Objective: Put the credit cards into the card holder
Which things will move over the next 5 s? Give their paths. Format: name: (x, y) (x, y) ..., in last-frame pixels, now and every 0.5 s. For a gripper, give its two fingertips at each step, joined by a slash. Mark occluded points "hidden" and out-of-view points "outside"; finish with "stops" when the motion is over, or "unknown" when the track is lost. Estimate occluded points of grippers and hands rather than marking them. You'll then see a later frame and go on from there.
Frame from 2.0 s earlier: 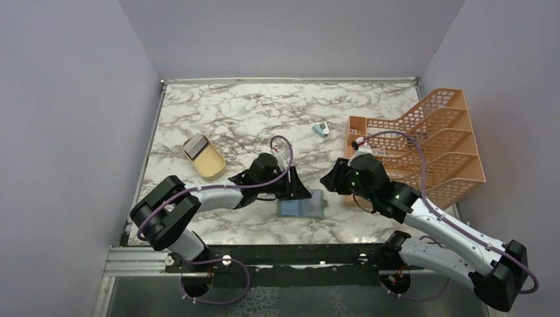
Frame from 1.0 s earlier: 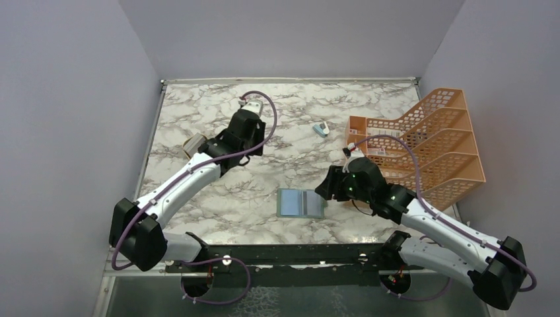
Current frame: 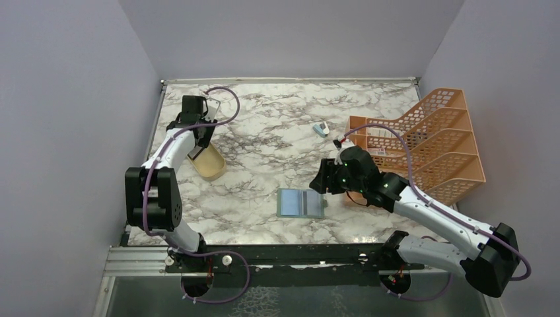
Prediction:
grey credit card with black stripe: (196, 146) (196, 146) (196, 146) (195, 146) (195, 146) (194, 146) (194, 146) (194, 147) (195, 147) (198, 151) (207, 161)
robot's left gripper: (192, 137)/(202, 141) (193, 136)/(202, 140) (191, 139)/(201, 143) (191, 140)/(197, 143) (191, 140)/(196, 143) (192, 140)/(194, 141) (194, 139)/(195, 139) (191, 141)/(198, 145) (190, 142)/(195, 145) (191, 141)/(191, 141) (192, 135)/(192, 135)

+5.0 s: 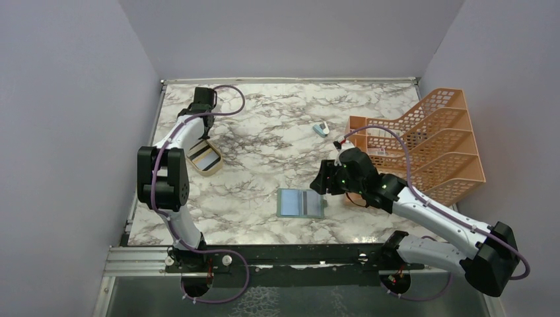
tan oval tray: (201, 153) (201, 153) (202, 153) (212, 155) (233, 159) (242, 157) (242, 156) (250, 158) (264, 163) stops
grey credit card with black stripe: (207, 161) (207, 161) (208, 161) (218, 161) (243, 162) (254, 159) (254, 159) (261, 161) (277, 164) stops
stack of grey striped credit cards: (199, 150) (199, 150) (199, 150) (206, 153) (226, 156) (234, 153) (234, 152) (241, 156) (255, 162) stops
robot's left gripper: (192, 135)/(192, 135) (192, 137)/(207, 143) (199, 148)/(213, 156) (218, 150)/(231, 158) (245, 153)/(257, 159) (228, 137)/(243, 139) (208, 138)/(224, 135) (226, 155)/(235, 152) (239, 155)/(247, 150) (231, 156)/(237, 153) (234, 162)/(239, 159)
robot's right gripper: (311, 185)/(323, 184) (311, 185)/(322, 184) (310, 186)/(321, 184) (311, 186)/(322, 184) (311, 187)/(322, 186) (306, 186)/(319, 185) (293, 175)/(311, 176) (282, 167)/(301, 168) (275, 163)/(284, 162) (282, 158)/(284, 158) (285, 161)/(287, 161)

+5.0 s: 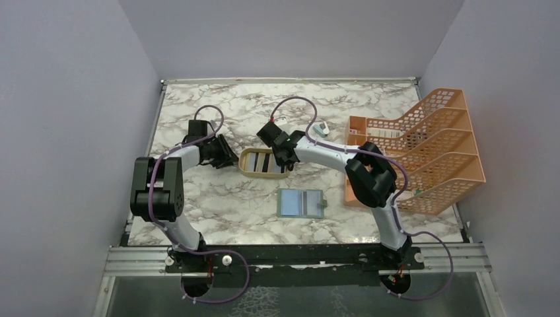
grey credit card with black stripe: (277, 164) (268, 163) (261, 162) (257, 163) (253, 164) (253, 164) (253, 165) (253, 166) (253, 165) (251, 161) (248, 155)
stack of grey striped credit cards: (255, 162) (253, 161) (250, 162) (249, 164) (247, 165) (247, 166) (247, 167) (247, 167) (247, 167) (245, 162) (243, 154)
robot's left gripper: (234, 162)/(239, 159) (236, 162)/(240, 158) (236, 161)/(240, 158) (237, 158)/(241, 155) (241, 155)/(245, 152) (235, 151)/(240, 149) (233, 159)/(240, 155) (236, 162)/(240, 159) (238, 163)/(241, 162) (239, 161)/(240, 160) (235, 143)/(237, 142)
robot's right gripper: (285, 161)/(287, 161) (281, 163)/(282, 163) (268, 161)/(270, 161) (260, 159)/(262, 159) (255, 160)/(257, 160) (255, 160)/(257, 160) (256, 161)/(258, 161) (257, 162)/(259, 162) (260, 164)/(262, 164) (261, 164)/(263, 163) (255, 166)/(256, 166)

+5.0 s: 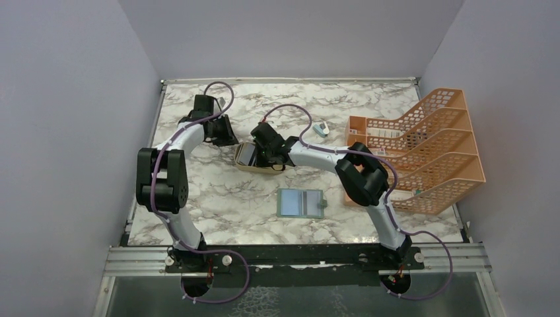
robot's left gripper: (235, 143)/(237, 142) (237, 142)/(244, 141) (240, 146)/(249, 146) (240, 148)/(247, 148) (238, 147)/(246, 147) (240, 147)/(248, 148) (243, 151)/(248, 151) (246, 150)/(247, 151) (247, 146)/(247, 146) (246, 146)/(246, 146) (257, 150)/(257, 150)
robot's right gripper: (255, 166)/(256, 166) (255, 166)/(256, 166) (255, 166)/(256, 166) (255, 166)/(256, 166) (255, 166)/(256, 166) (255, 166)/(256, 166) (255, 166)/(256, 166) (258, 166)/(260, 166) (261, 168)/(264, 168) stops

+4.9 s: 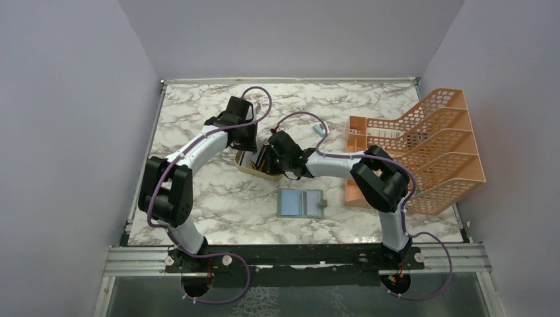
grey credit card with black stripe: (257, 154) (260, 153) (255, 147) (267, 163) (281, 182) (294, 199) (297, 208) (296, 206) stops
robot's left gripper: (256, 150)/(256, 150) (256, 152)/(256, 152) (257, 145)/(257, 145) (265, 156)/(265, 156) (279, 180)/(279, 180) (292, 195)/(292, 195) (296, 204)/(296, 204) (295, 203)/(295, 203) stops
robot's right gripper: (262, 171)/(266, 171) (266, 172)/(271, 171) (271, 172)/(277, 171) (289, 182)/(297, 181) (305, 191)/(314, 190) (312, 194)/(321, 192) (320, 199)/(327, 198) stops

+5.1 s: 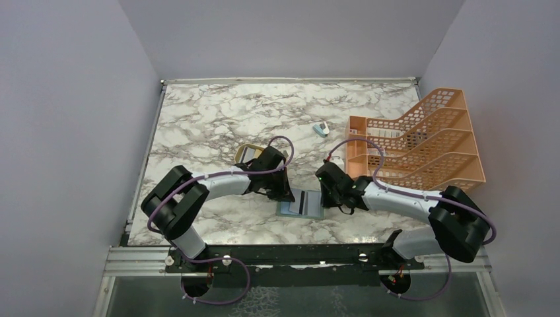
robot's left gripper: (293, 200)/(293, 200) (296, 201)/(296, 201) (293, 202)/(300, 201) (291, 200)/(300, 199) (299, 199)/(300, 198) (301, 202)/(302, 202) (295, 197)/(303, 197) (276, 165)/(287, 166) (257, 154)/(271, 158) (257, 155)/(273, 160) (250, 154)/(267, 159)
robot's right gripper: (321, 202)/(325, 201) (321, 202)/(325, 202) (320, 205)/(324, 205) (320, 205)/(325, 205) (318, 208)/(322, 208) (316, 206)/(320, 206) (315, 203)/(322, 203) (311, 197)/(324, 197) (310, 194)/(323, 194) (307, 192)/(320, 192) (306, 192)/(319, 192)

